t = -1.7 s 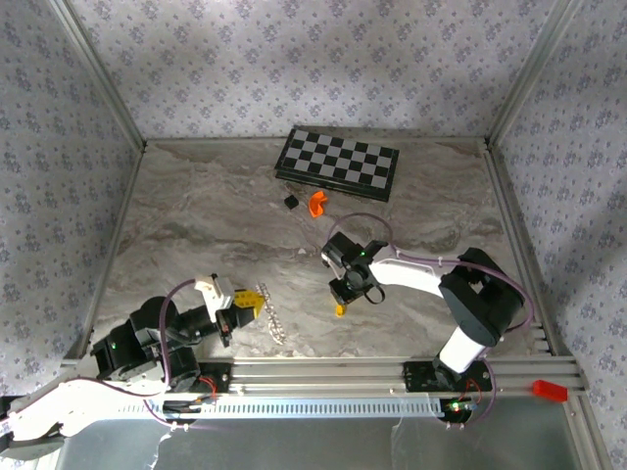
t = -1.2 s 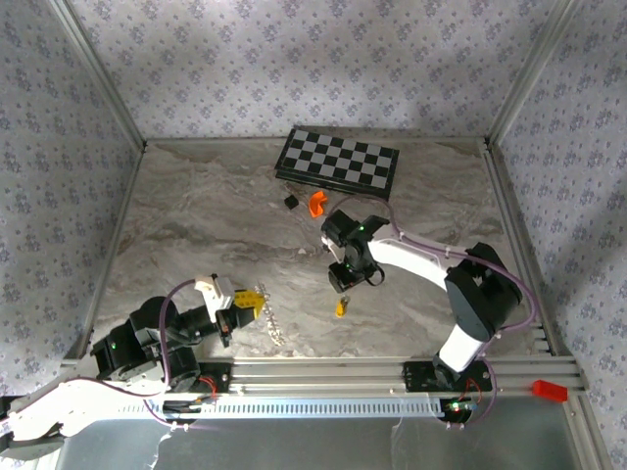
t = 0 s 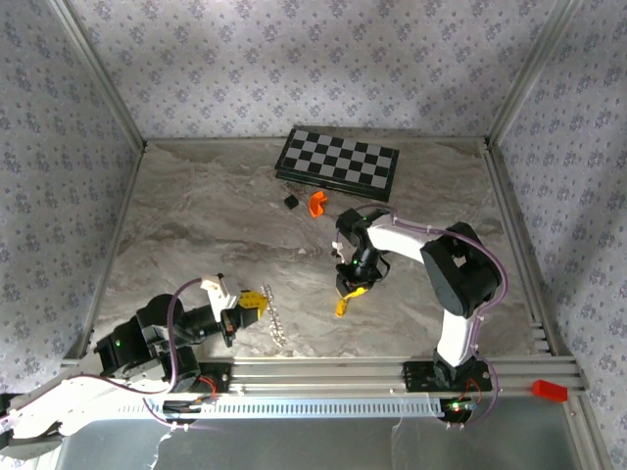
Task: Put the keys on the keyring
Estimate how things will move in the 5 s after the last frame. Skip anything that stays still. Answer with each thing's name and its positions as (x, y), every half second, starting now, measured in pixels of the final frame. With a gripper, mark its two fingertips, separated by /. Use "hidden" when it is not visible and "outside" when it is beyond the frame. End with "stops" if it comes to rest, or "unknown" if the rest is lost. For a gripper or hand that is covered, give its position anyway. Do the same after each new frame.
large metal keyring disc: (274, 315) (274, 315) (274, 315) (274, 315) (275, 315) (280, 317) (288, 320) (294, 319) stops
key with yellow tag: (342, 306) (342, 306) (343, 306) (342, 299) (339, 281) (329, 283) (317, 296) (308, 305) stops
robot's left gripper: (267, 299)/(267, 299) (267, 299)/(267, 299) (267, 299)/(267, 299) (267, 299)/(267, 299) (267, 300)/(267, 300) (275, 300)/(275, 300) (282, 304)/(282, 304) (291, 303)/(291, 304) stops
robot's right gripper: (345, 297)/(352, 295) (345, 298)/(350, 296) (345, 298)/(348, 297) (345, 298)/(346, 297) (339, 284)/(339, 284) (330, 279)/(330, 279) (315, 293)/(315, 293) (313, 302)/(313, 301) (307, 305)/(308, 304) stops

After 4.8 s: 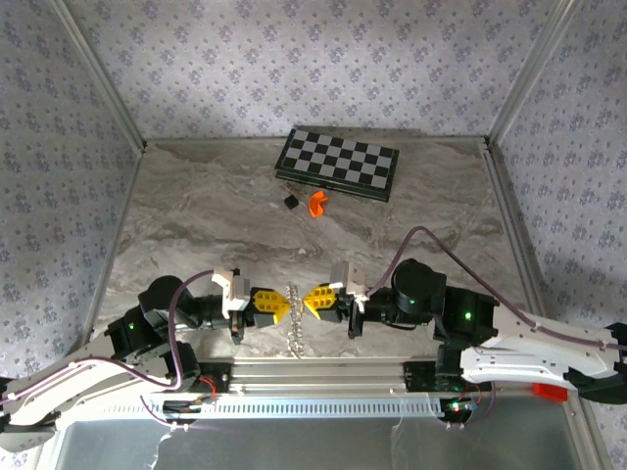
key with yellow tag: (306, 302) (304, 302) (304, 302) (304, 303) (304, 303) (303, 303) (302, 303) (300, 302) (299, 299) (296, 302) (293, 304)

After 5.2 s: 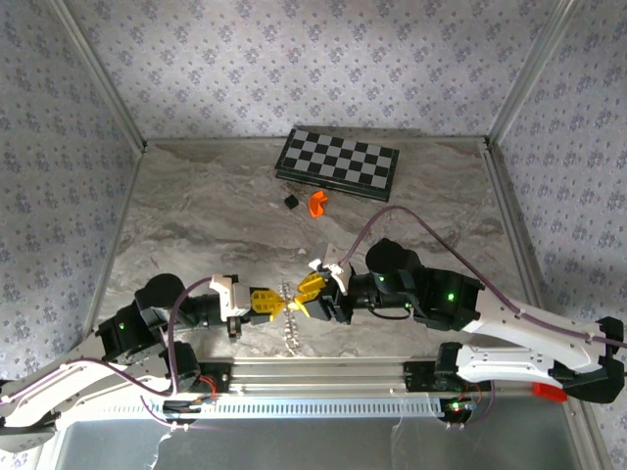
large metal keyring disc: (289, 316) (290, 311) (291, 307) (286, 309) (285, 312) (300, 322) (298, 319) (297, 320) (297, 320) (296, 318) (307, 312)
key with yellow tag: (292, 305) (294, 301) (294, 295) (291, 295) (292, 298) (304, 309) (305, 310) (302, 310) (299, 310) (300, 307) (310, 298)
robot's left gripper: (286, 301)/(286, 301) (285, 293)/(285, 294) (283, 290)/(283, 290) (279, 291)/(279, 291) (286, 294)/(286, 294) (296, 303)/(296, 304) (295, 304)/(295, 304) (292, 304)/(292, 304) (293, 305)/(293, 305) (290, 298)/(290, 306) (294, 290)/(296, 303)
robot's right gripper: (296, 300)/(299, 290) (302, 320)/(308, 288) (304, 316)/(311, 276) (299, 322)/(307, 275) (309, 326)/(312, 289) (310, 325)/(311, 301) (303, 322)/(304, 299) (298, 318)/(299, 305) (295, 312)/(296, 305) (295, 304)/(295, 304) (308, 294)/(308, 293)

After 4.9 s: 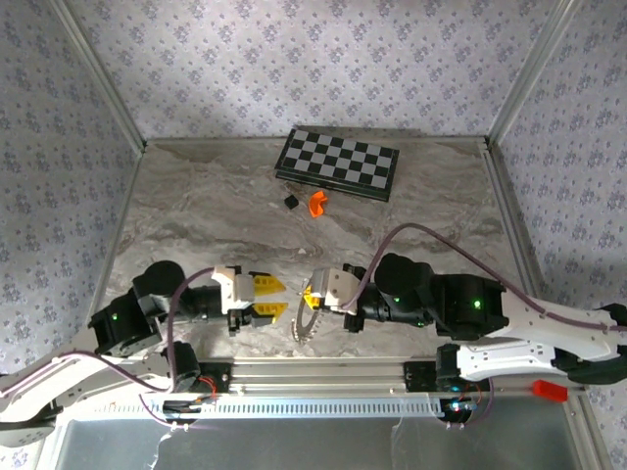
robot's left gripper: (287, 288)/(289, 303) (301, 293)/(303, 304) (305, 295)/(306, 304) (304, 299)/(304, 300) (298, 300)/(298, 300) (301, 297)/(301, 298) (302, 294)/(302, 294) (302, 292)/(302, 292) (301, 291)/(301, 291) (294, 279)/(296, 294) (299, 286)/(301, 300)

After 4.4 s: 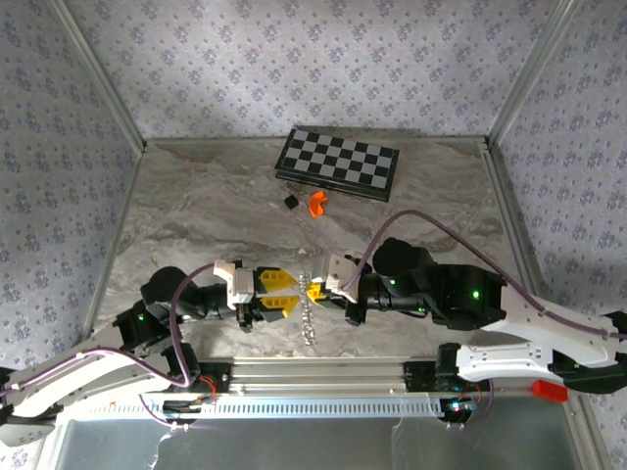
robot's left gripper: (297, 282)/(299, 296) (298, 285)/(300, 300) (301, 289)/(302, 297) (300, 292)/(300, 293) (301, 296)/(301, 296) (301, 296)/(301, 297) (301, 296)/(301, 297) (304, 296)/(304, 296) stops
robot's right gripper: (309, 290)/(309, 290) (311, 291)/(311, 291) (305, 294)/(305, 294) (303, 295)/(304, 292) (306, 293)/(308, 283) (311, 307)/(312, 297) (311, 301)/(312, 296) (314, 297)/(314, 297) (313, 298)/(313, 298) (319, 305)/(322, 289) (312, 308)/(315, 290)

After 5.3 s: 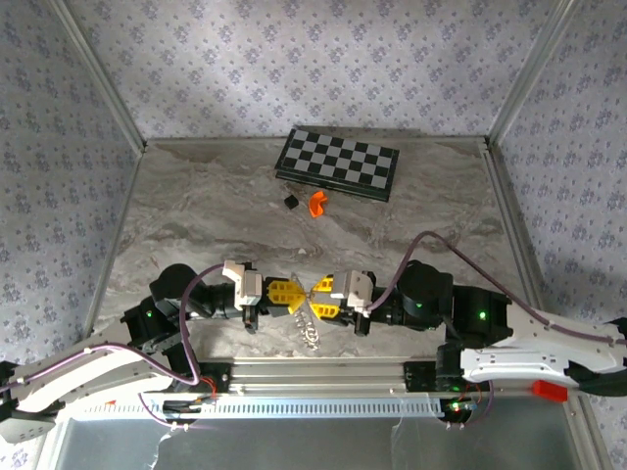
large metal keyring disc: (305, 311) (308, 314) (307, 312) (310, 309) (315, 304) (315, 302) (312, 302) (309, 307) (308, 309) (312, 307) (318, 304)
robot's left gripper: (305, 293)/(305, 293) (304, 294)/(304, 294) (303, 294)/(303, 295) (302, 270)/(305, 286) (310, 278)/(311, 285) (308, 280)/(309, 284) (306, 284)/(306, 284) (306, 288)/(306, 288) (310, 287)/(310, 287) stops
robot's right gripper: (311, 304)/(314, 290) (310, 298)/(311, 290) (308, 296)/(308, 295) (316, 290)/(316, 290) (315, 285)/(315, 284) (315, 285)/(315, 285) (312, 287)/(313, 280) (314, 290)/(317, 275) (312, 297)/(313, 287) (318, 291)/(319, 288) (319, 289)/(319, 289)

